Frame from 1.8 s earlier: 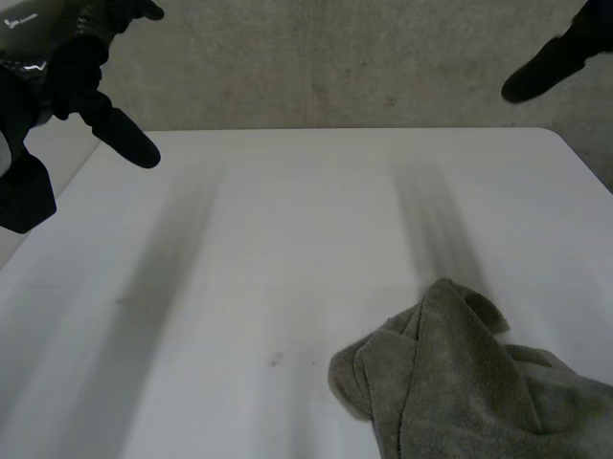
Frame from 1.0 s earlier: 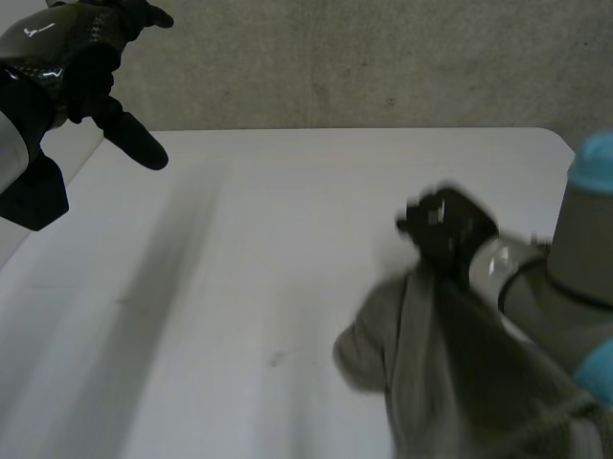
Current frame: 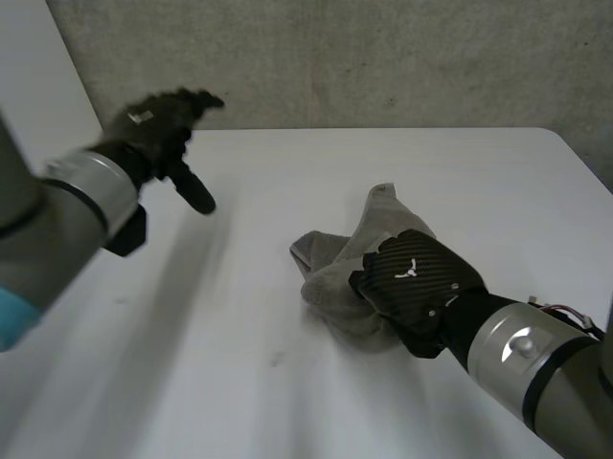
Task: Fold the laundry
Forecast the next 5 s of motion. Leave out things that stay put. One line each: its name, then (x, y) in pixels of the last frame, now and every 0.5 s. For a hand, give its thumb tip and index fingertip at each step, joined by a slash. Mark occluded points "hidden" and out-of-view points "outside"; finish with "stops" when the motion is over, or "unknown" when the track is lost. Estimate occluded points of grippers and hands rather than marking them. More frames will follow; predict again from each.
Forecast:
gray towel: (364, 273) (367, 296) (367, 296) (365, 240) (371, 216) (326, 161) (294, 163) (296, 227) (299, 292) (302, 302) (306, 304)
left hand: (210, 208)/(223, 104) (257, 269)/(278, 186) (249, 273)/(269, 189) (273, 246)/(298, 158) (321, 260)/(342, 206) (266, 161)/(282, 129) (214, 129)/(230, 90) (217, 205)/(234, 158) (219, 280)/(239, 226) (200, 332)/(229, 269) (215, 320)/(226, 301)
right hand: (378, 316)/(354, 285) (438, 296)/(388, 200) (360, 348)/(333, 293) (355, 168)/(331, 133) (370, 87)/(345, 64) (411, 67)/(388, 36) (431, 87)/(411, 51) (432, 135)/(412, 102) (433, 184)/(413, 153) (428, 206)/(409, 178) (428, 212)/(411, 188)

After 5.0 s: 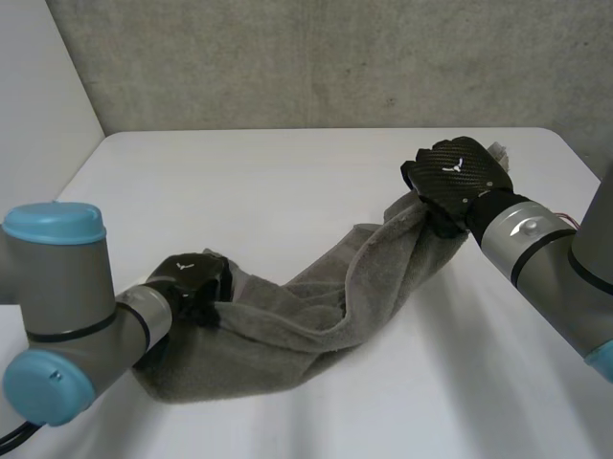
gray towel: (306, 304) (309, 280) (311, 255) (313, 230) (326, 244) (323, 237) (306, 224) (286, 212) (307, 233) (334, 263) (330, 241)
left hand: (215, 320)/(226, 301) (204, 296)/(213, 279) (193, 273)/(201, 257) (182, 249)/(188, 234) (180, 251)/(187, 238) (187, 193)/(196, 177) (192, 143)/(202, 126) (190, 131)/(200, 115) (178, 172)/(187, 157) (165, 224)/(173, 210) (166, 229)/(173, 216)
right hand: (428, 212)/(411, 188) (438, 238)/(417, 203) (447, 264)/(424, 218) (457, 290)/(430, 232) (498, 314)/(481, 256) (462, 321)/(442, 257) (428, 323)/(415, 272) (444, 274)/(442, 253) (505, 213)/(500, 198) (520, 222)/(510, 207) (486, 237)/(476, 222)

